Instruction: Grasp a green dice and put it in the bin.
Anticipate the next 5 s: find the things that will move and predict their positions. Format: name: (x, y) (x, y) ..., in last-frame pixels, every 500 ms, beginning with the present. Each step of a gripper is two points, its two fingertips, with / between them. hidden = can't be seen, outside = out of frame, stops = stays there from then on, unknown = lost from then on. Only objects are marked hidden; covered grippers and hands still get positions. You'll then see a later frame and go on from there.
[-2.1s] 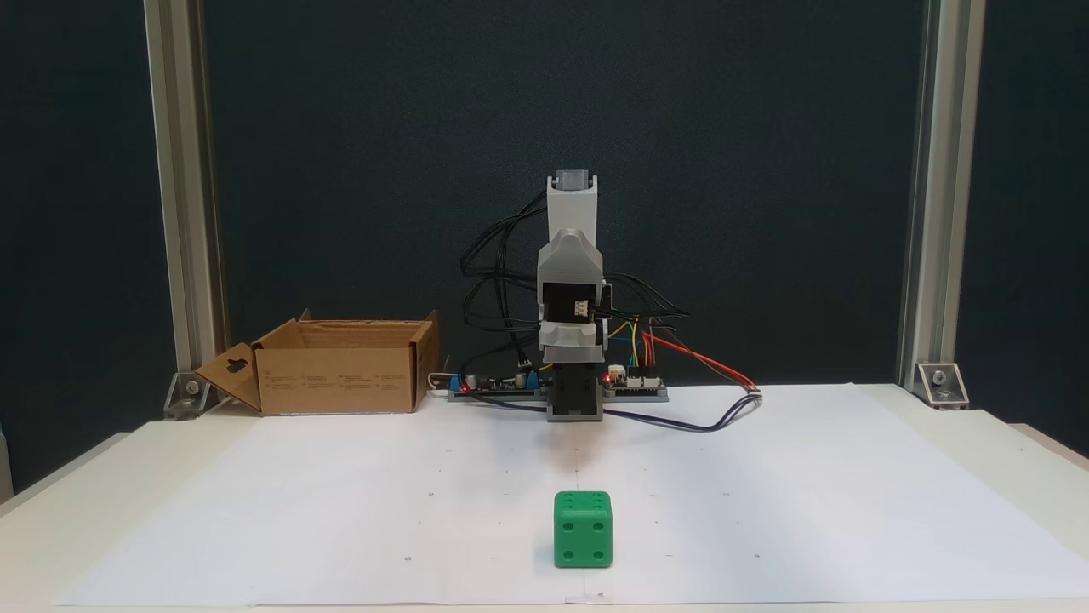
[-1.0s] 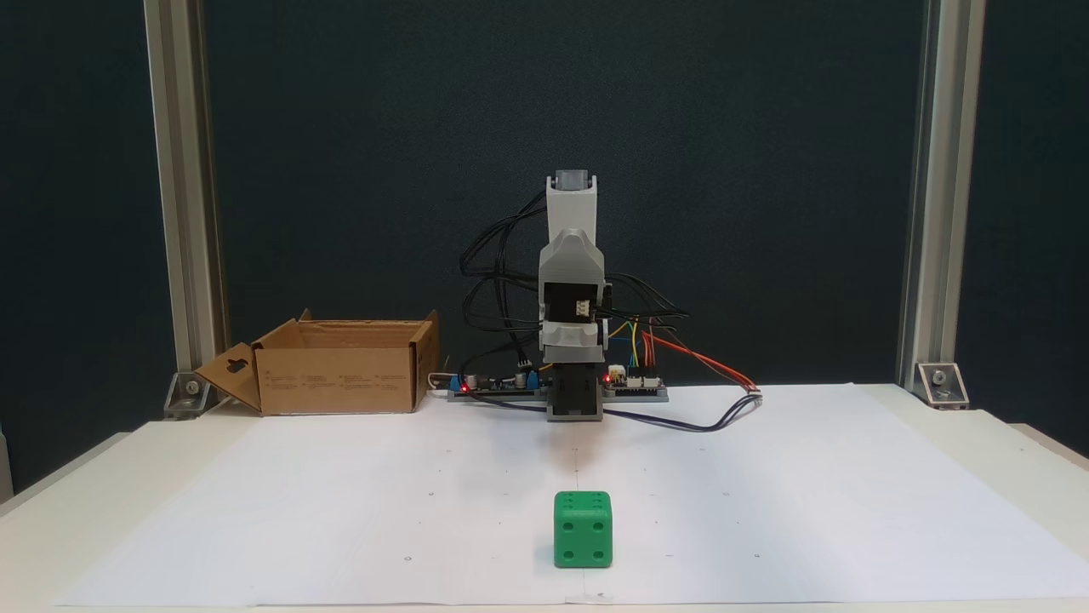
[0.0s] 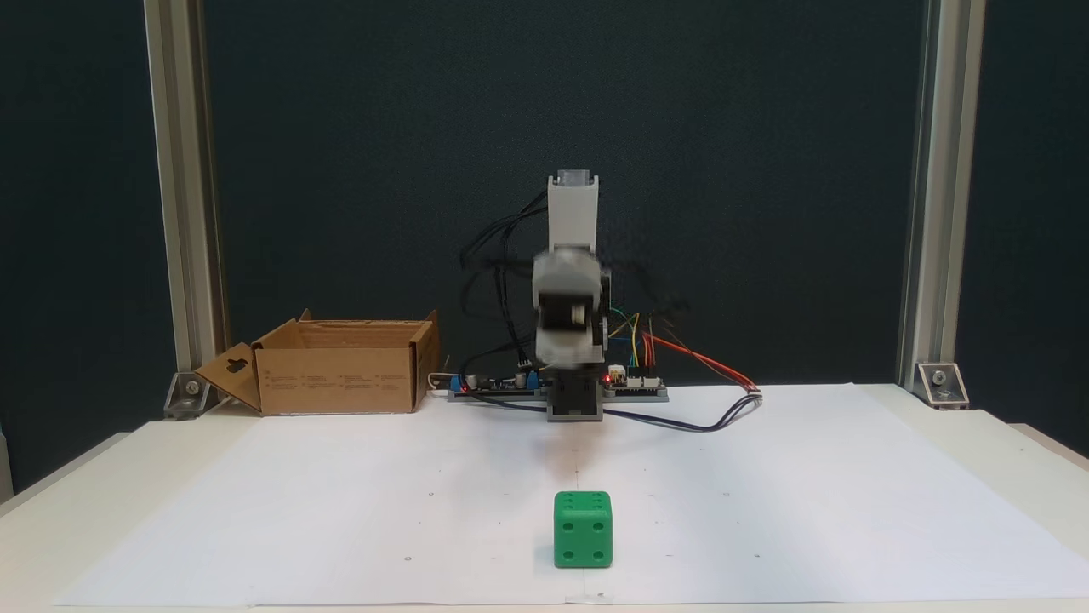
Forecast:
gripper: (574, 254)/(573, 327) (571, 244)/(571, 311) (589, 352)/(590, 362) (587, 360)/(594, 356) (586, 447)/(596, 422) (586, 456)/(596, 428) (585, 481)/(596, 448) (582, 507)/(594, 468) (579, 535)/(591, 490) (579, 545)/(591, 497) (579, 563)/(591, 511)

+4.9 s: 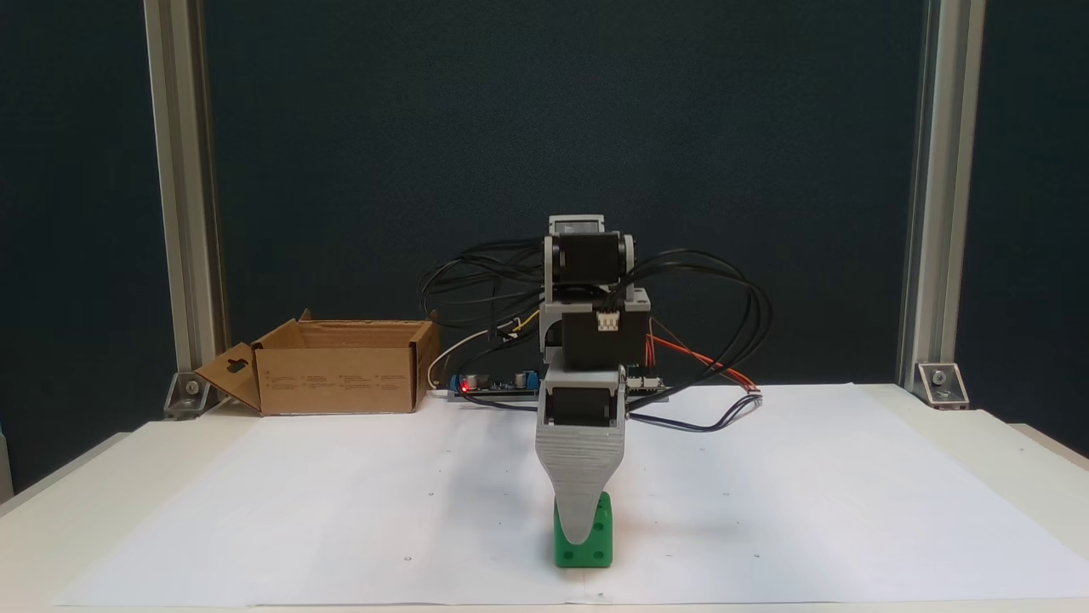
green dice: (584, 530) (584, 530) (584, 530) (584, 530) (584, 530) (584, 529) (584, 528) (580, 494) (572, 410) (524, 347) (406, 313)
gripper: (579, 558)/(591, 508) (579, 580)/(591, 525) (576, 586)/(589, 533) (571, 595)/(585, 540) (568, 596)/(583, 542) (570, 592)/(583, 544) (573, 584)/(583, 547) (576, 574)/(583, 549) (566, 418)/(574, 409) (529, 403)/(540, 401) (342, 333)/(371, 340)

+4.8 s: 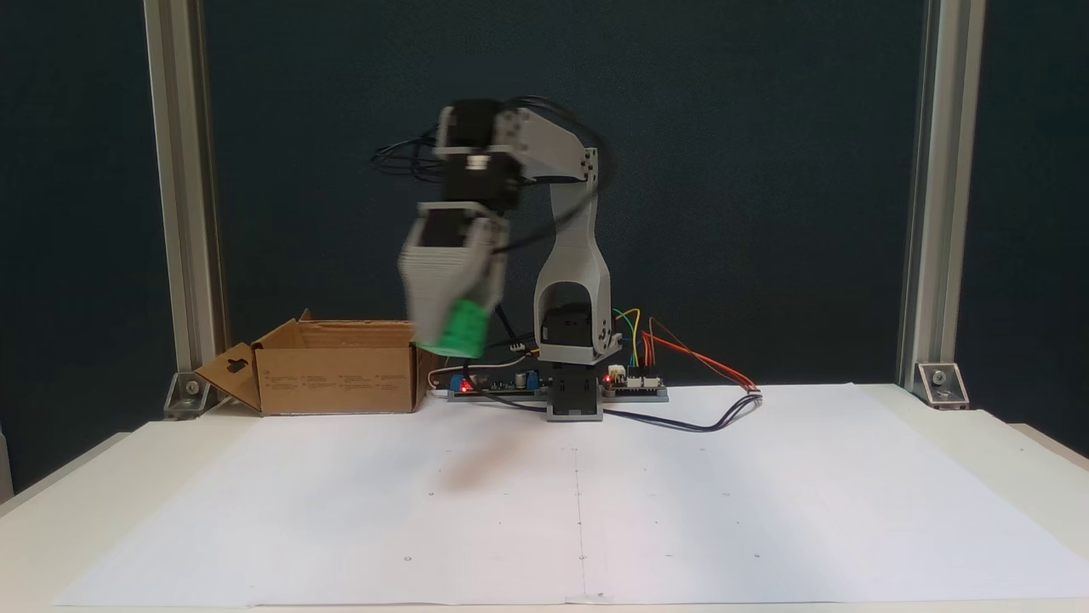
green dice: (456, 325) (332, 295) (349, 300) (336, 331) (325, 356) hidden hidden hidden hidden hidden hidden
gripper: (424, 348)/(445, 354) (300, 302)/(329, 311) (326, 301)/(351, 307) (331, 329)/(356, 333) (309, 319)/(351, 326) (262, 238)/(313, 267) (447, 243)/(481, 284) (602, 323)/(599, 363) (554, 362)/(561, 412) (560, 263)/(565, 338) (561, 288)/(565, 359)

